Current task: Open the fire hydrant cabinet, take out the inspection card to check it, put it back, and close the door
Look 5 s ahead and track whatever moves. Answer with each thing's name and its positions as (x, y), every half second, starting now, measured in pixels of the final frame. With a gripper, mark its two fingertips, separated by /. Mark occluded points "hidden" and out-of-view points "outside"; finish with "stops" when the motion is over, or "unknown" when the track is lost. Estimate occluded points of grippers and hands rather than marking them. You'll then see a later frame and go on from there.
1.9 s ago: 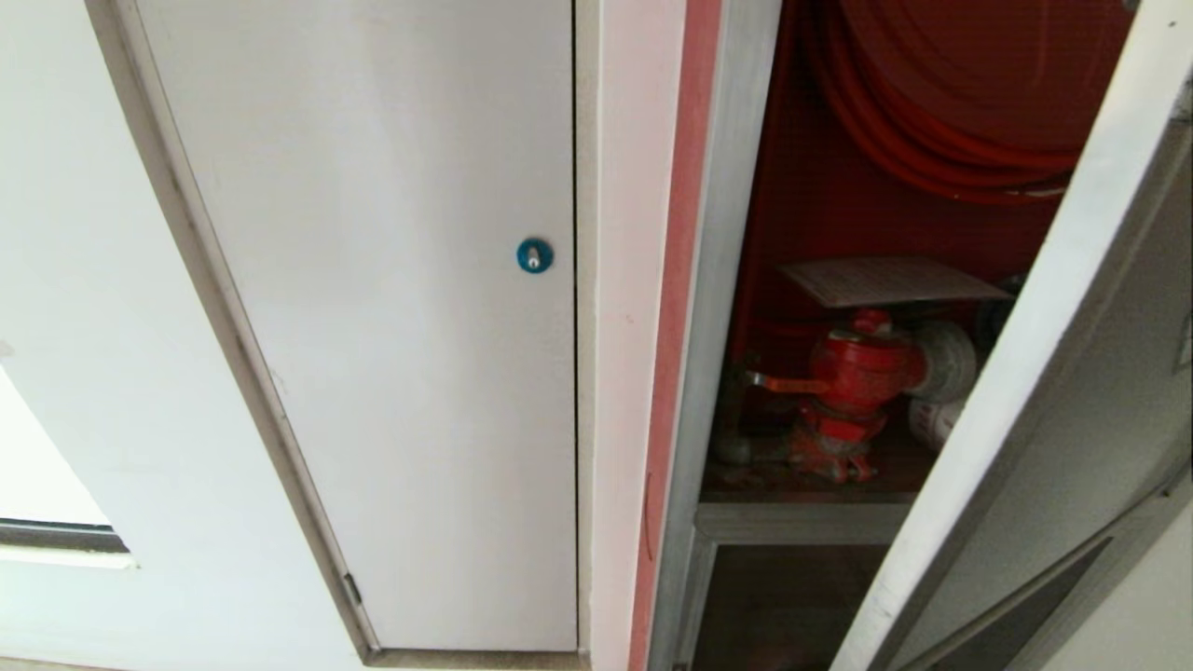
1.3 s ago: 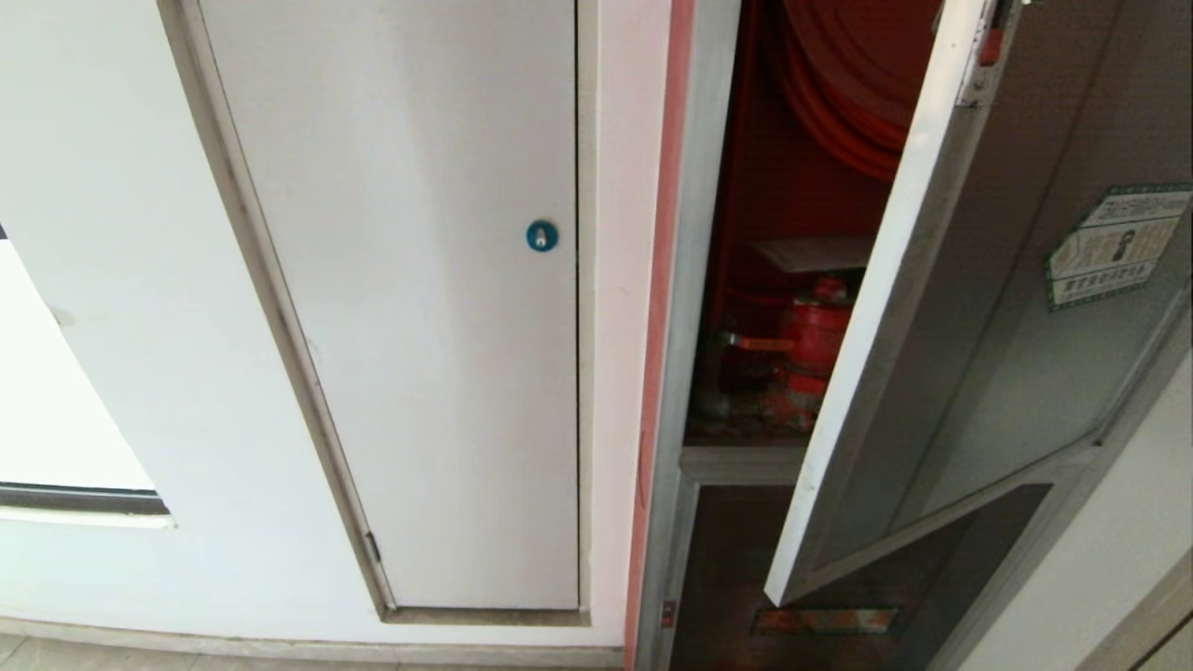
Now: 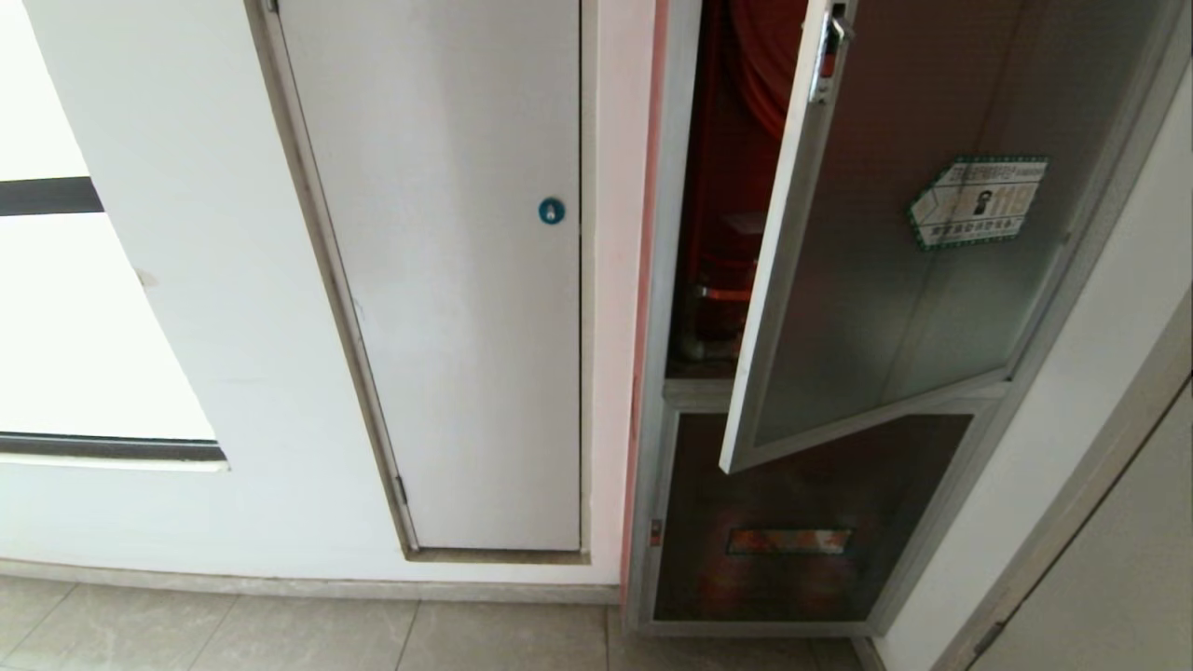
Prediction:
black robot gripper: outside outside outside outside outside outside outside (941, 310)/(943, 323) (811, 228)/(814, 240) (754, 168)/(758, 179) (748, 142)/(754, 151)

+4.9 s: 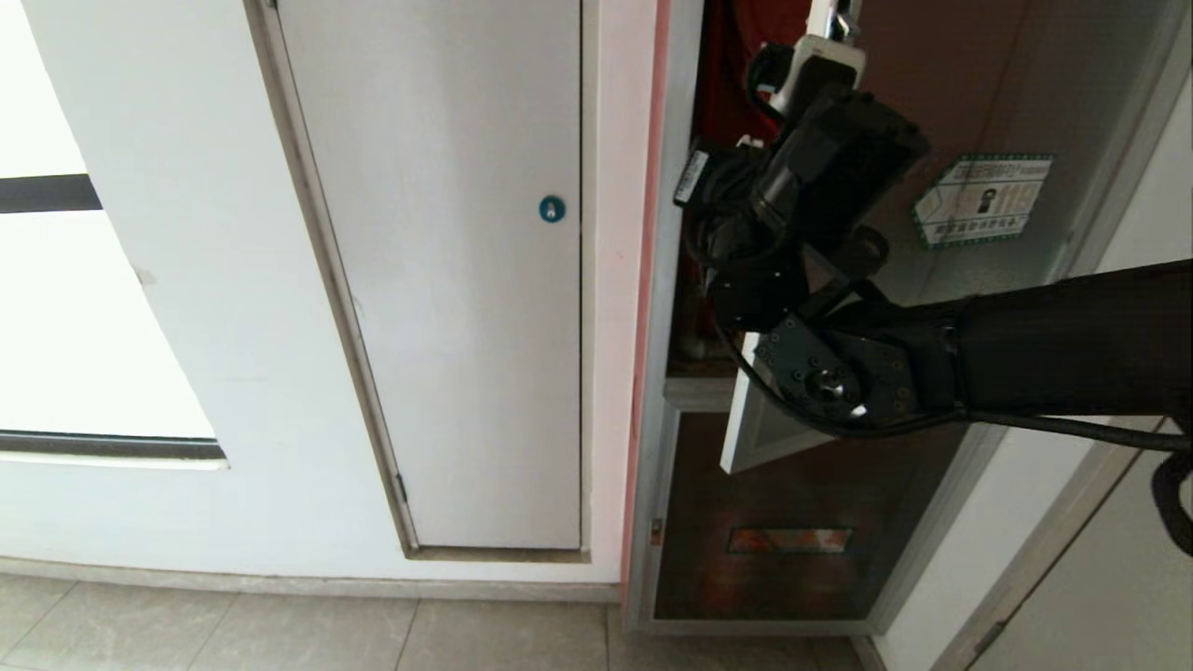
frosted glass cabinet door: (941, 186) (941, 186) (941, 186) (941, 186) (947, 186) (968, 189) (1000, 202) (1050, 248) (1091, 301) (1125, 332) (1133, 332)
black robot gripper: (746, 140)/(751, 149) (756, 149)/(762, 158) (765, 146)/(771, 155) (783, 135)/(789, 144) (798, 121)/(803, 130) (827, 115)/(832, 124) (893, 106)/(899, 117) (1034, 99)/(1039, 110) outside outside outside

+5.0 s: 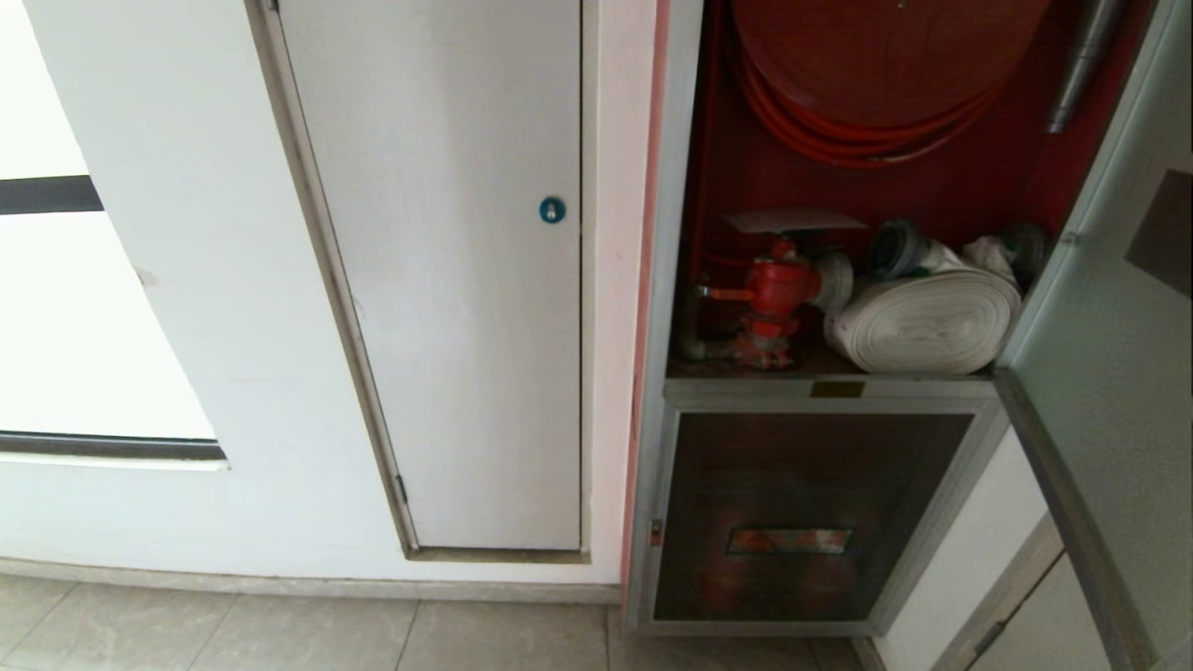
frosted glass cabinet door: (1133, 332) (1135, 320) (1137, 308) stops

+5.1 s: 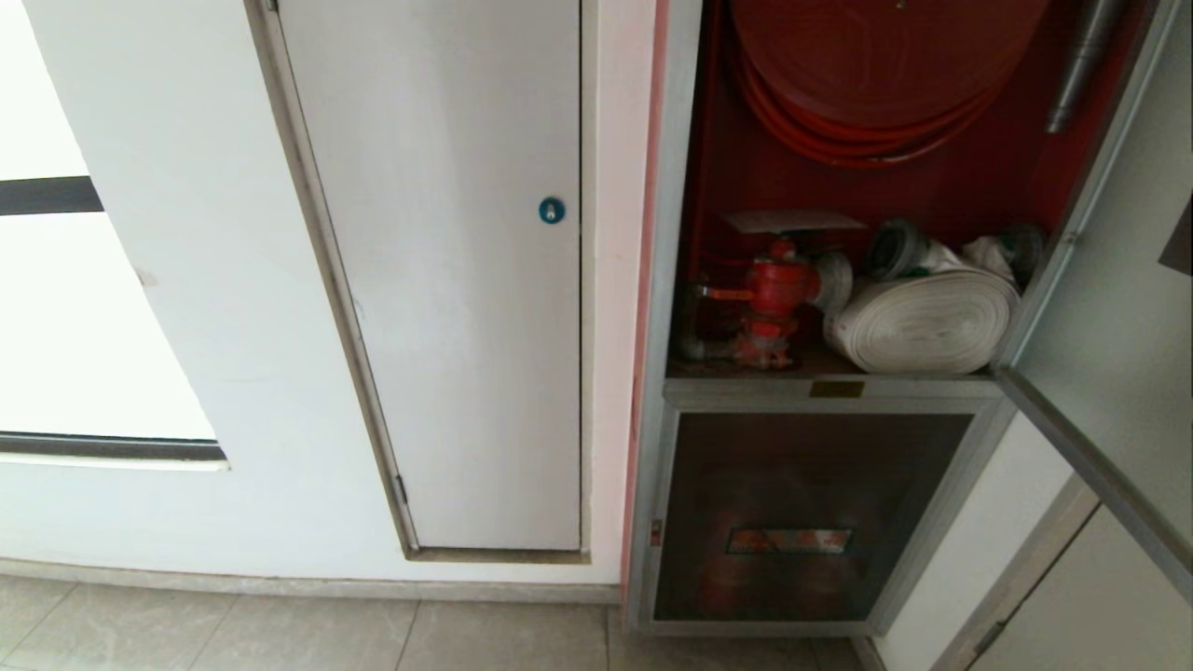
frosted glass cabinet door: (1137, 308) (1137, 308) (1137, 308) (1139, 317) (1141, 334) (1149, 371) (1167, 431) (1182, 479) hidden hidden hidden
white inspection card: (792, 222) (792, 222) (792, 222) (796, 224) (803, 229) (823, 238) (857, 258) (908, 288) (972, 324) (1003, 343) (1003, 343)

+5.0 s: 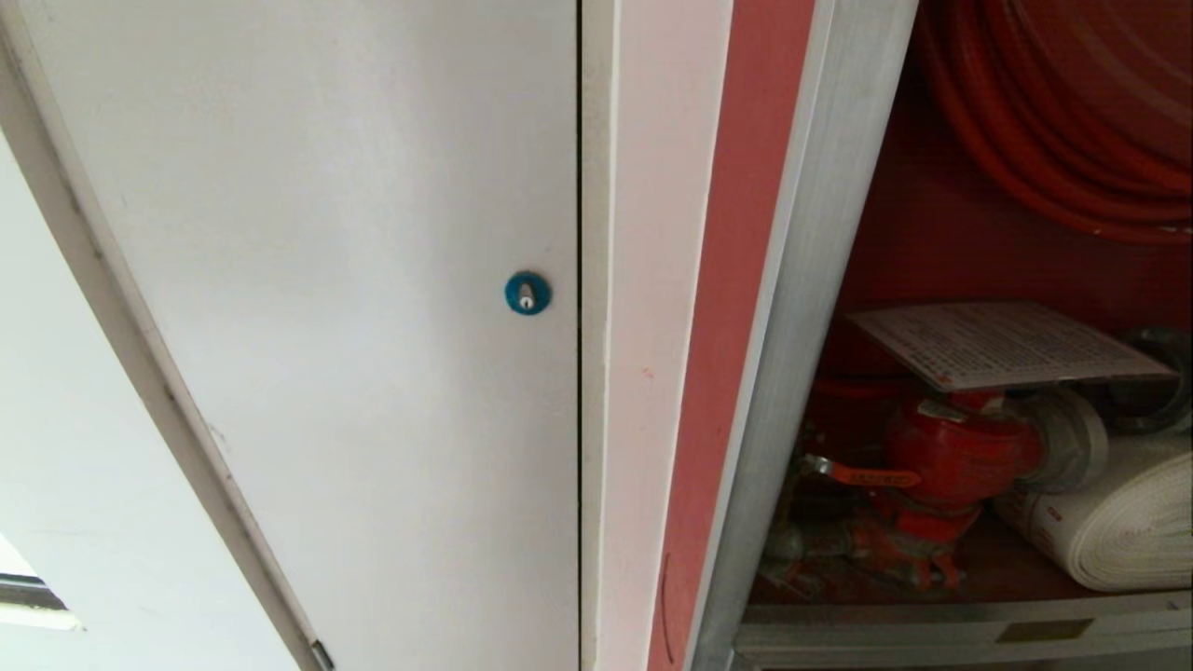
black robot gripper: outside outside outside outside outside outside outside outside outside (1189, 326)/(1174, 388) (1158, 323)/(1143, 388)

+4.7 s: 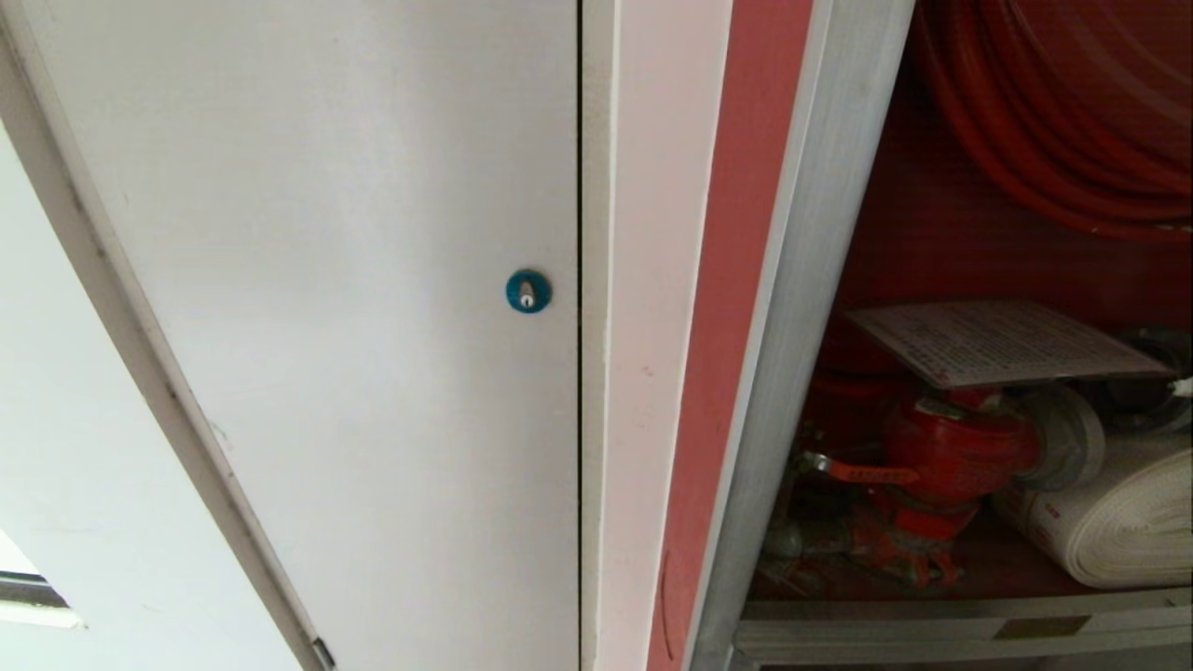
white inspection card: (1003, 343) (1003, 343) (1003, 343) (1002, 340) (997, 329) (997, 328) (997, 328) (997, 326) (990, 304) (988, 292) (988, 283)
black robot gripper: (1189, 326)/(1174, 388) (1142, 322)/(1127, 388) (1095, 317)/(1080, 388) (1058, 307)/(1043, 383) (1065, 282)/(1048, 360) (1062, 274)/(1045, 349) (1042, 276)/(1023, 350) (1033, 281)/(1018, 352) (1023, 300)/(1013, 332) (1016, 306)/(1011, 322) (1012, 306)/(1008, 317)

